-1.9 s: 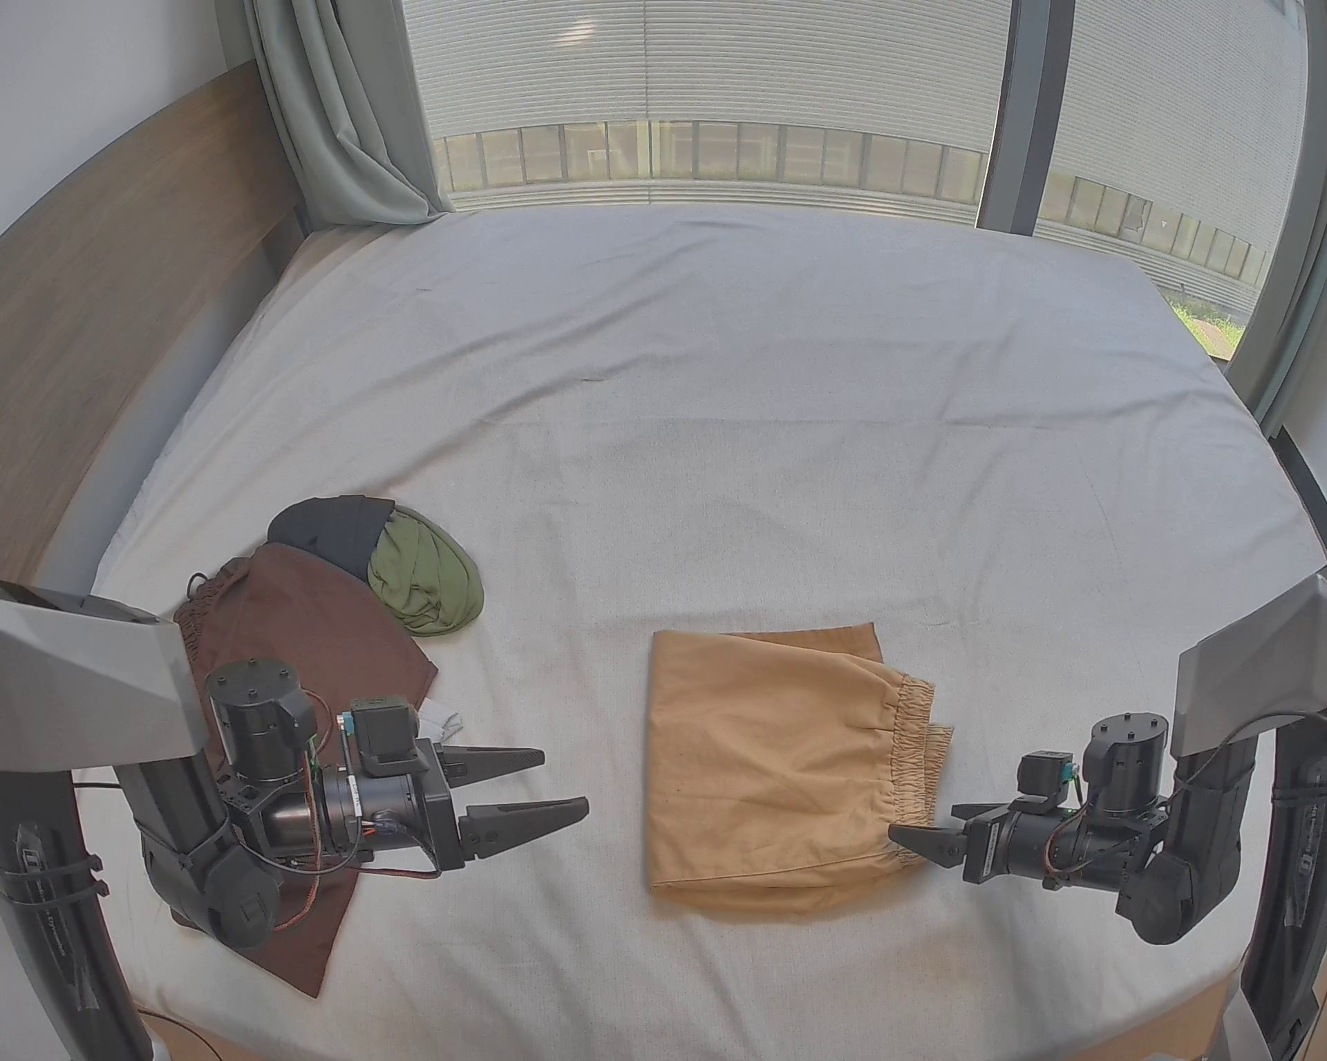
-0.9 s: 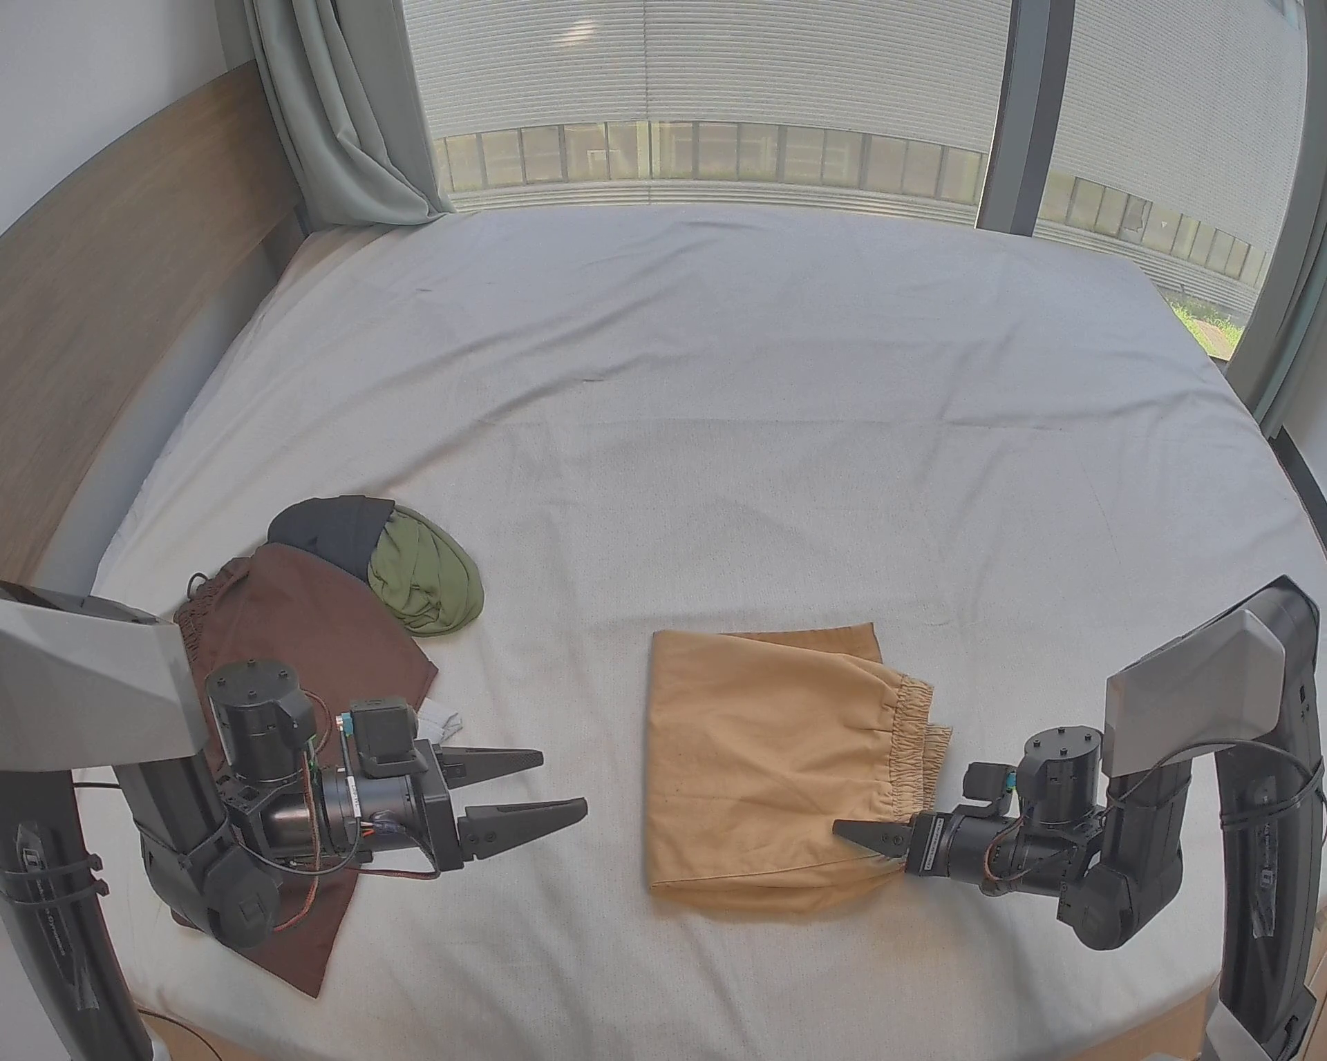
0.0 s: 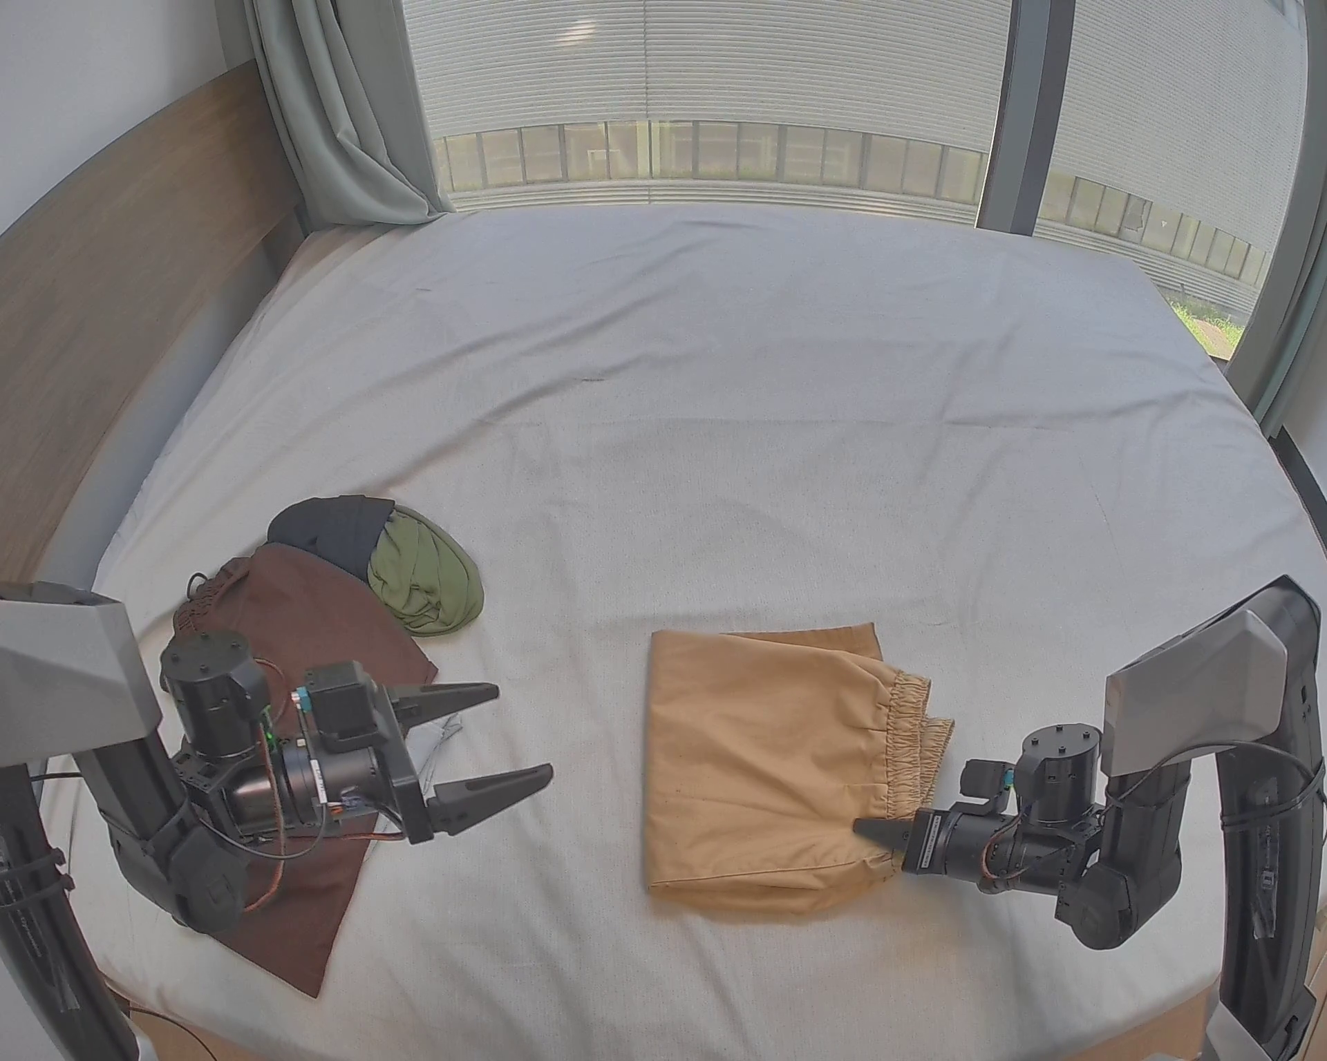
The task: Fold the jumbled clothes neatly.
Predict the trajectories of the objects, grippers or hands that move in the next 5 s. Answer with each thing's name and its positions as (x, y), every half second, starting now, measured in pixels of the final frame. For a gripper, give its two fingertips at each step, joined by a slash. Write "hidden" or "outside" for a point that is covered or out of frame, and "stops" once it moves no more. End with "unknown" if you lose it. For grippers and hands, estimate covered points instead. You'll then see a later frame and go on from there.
folded tan shorts: (784, 771) (776, 771) (766, 765) (755, 739) (751, 686) (742, 615) (732, 595) (717, 570) (703, 545) (695, 515) (690, 501)
robot's left gripper: (494, 693)/(546, 773) (365, 642)/(421, 745) (352, 658)/(405, 763) (361, 682)/(410, 787) (363, 687)/(412, 792) stops
robot's right gripper: (858, 821)/(870, 822) (845, 813)/(858, 813) (821, 797)/(833, 795) (814, 712)/(821, 709) (811, 624)/(814, 624) (815, 548)/(815, 550) (802, 528)/(802, 531) (771, 478)/(774, 483) (756, 482)/(759, 487) (746, 453)/(750, 459) (739, 431)/(743, 437)

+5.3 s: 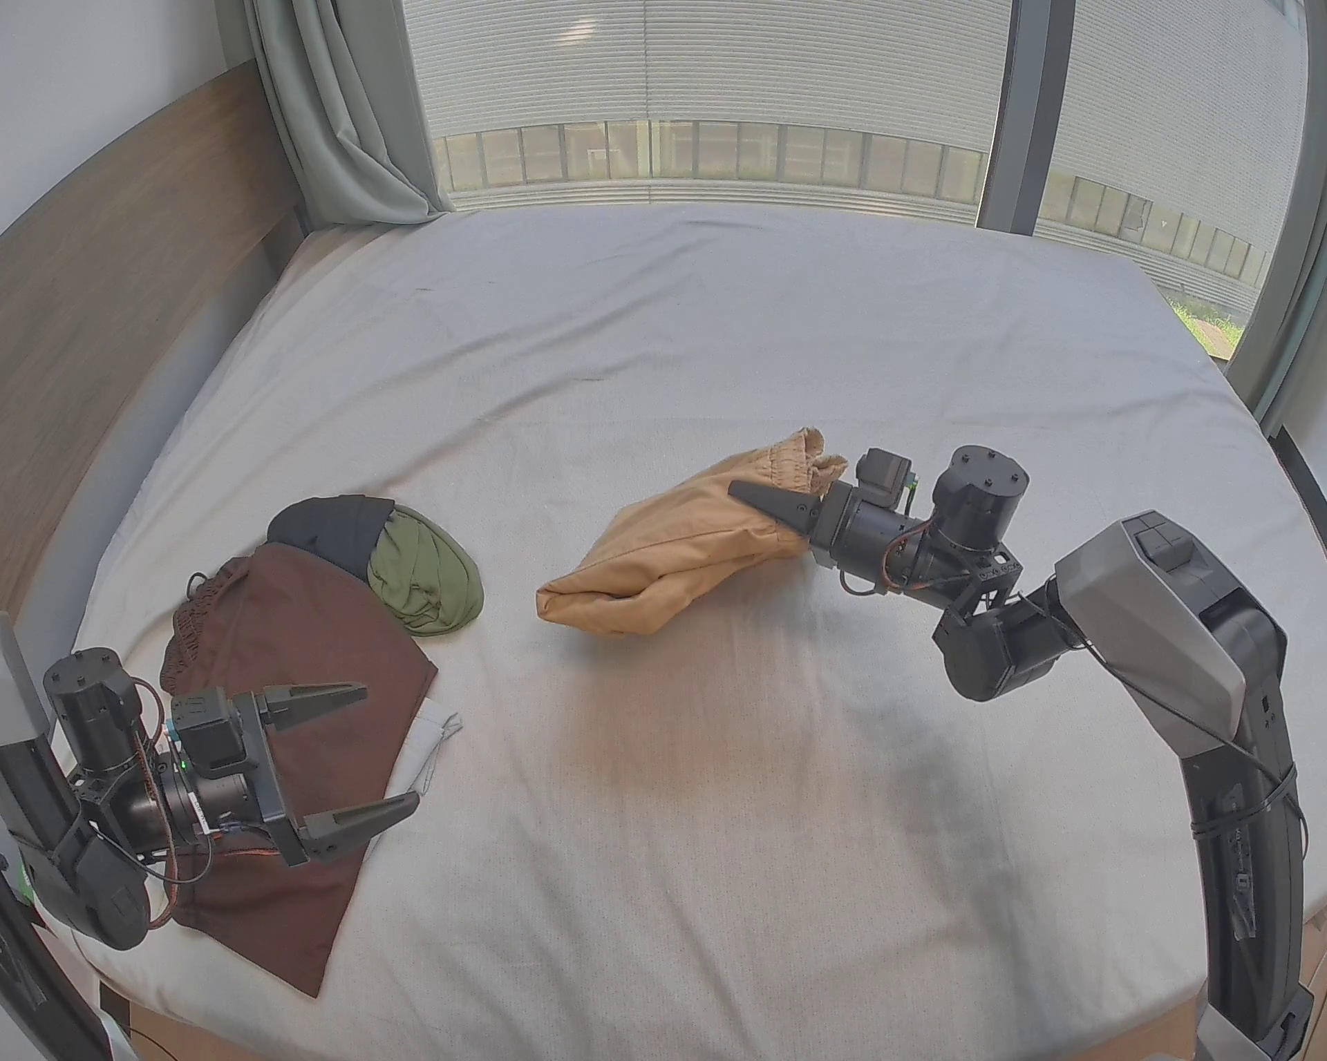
folded tan shorts: (686, 539) (695, 575) (704, 611) (709, 632) stops
robot's left gripper: (366, 695)/(414, 798) (366, 696)/(414, 799) (366, 694)/(414, 798) (365, 693)/(413, 797) (365, 691)/(413, 796) (367, 692)/(414, 798) (367, 693)/(415, 798) (368, 695)/(415, 799) (369, 696)/(417, 802) (376, 712)/(422, 821) (422, 760)/(464, 901)
robot's right gripper: (735, 485)/(740, 491) (765, 564)/(769, 568) (770, 624)/(774, 627) (767, 647)/(787, 657) (848, 593)/(869, 608) (843, 556)/(863, 569) (809, 588)/(832, 597) (803, 611)/(828, 617) (817, 565)/(844, 567) (847, 617)/(905, 572) (985, 625)/(1050, 566)

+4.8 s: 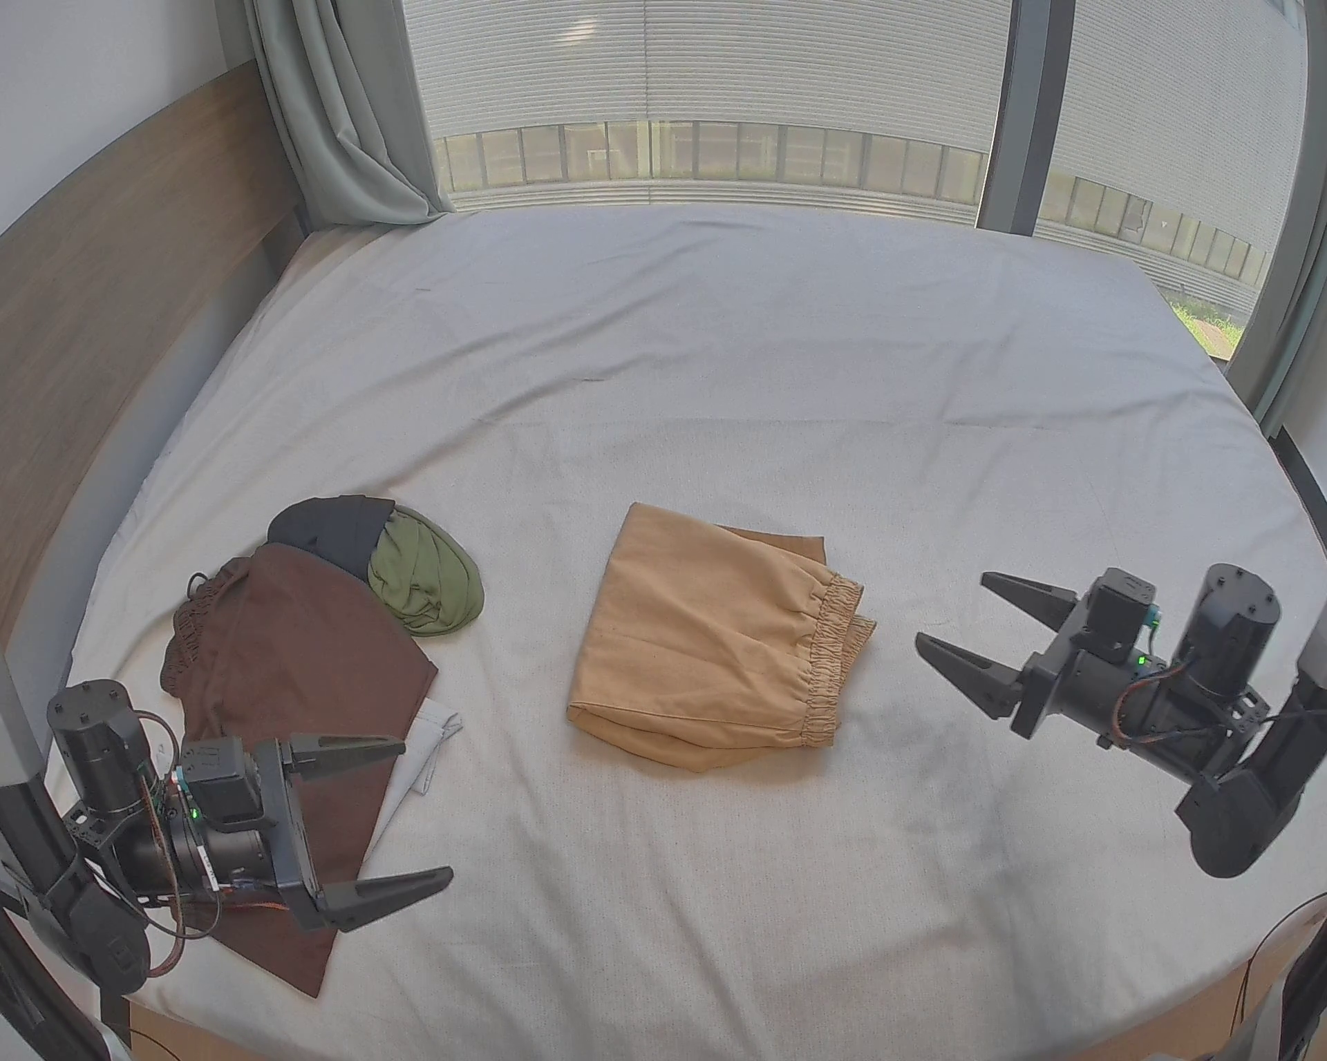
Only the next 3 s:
robot's left gripper: (403, 751)/(447, 874) (394, 731)/(440, 894) (261, 672)/(331, 861) (161, 852)/(219, 1053) (114, 940)/outside (60, 863)/(157, 942) (57, 889)/(150, 938)
robot's right gripper: (923, 635)/(987, 576) (1074, 616)/(1135, 550) (1230, 684)/(1279, 591) (1256, 883)/(1315, 759) (1229, 924)/(1300, 837) (1245, 895)/(1319, 832) (1245, 893)/(1317, 839)

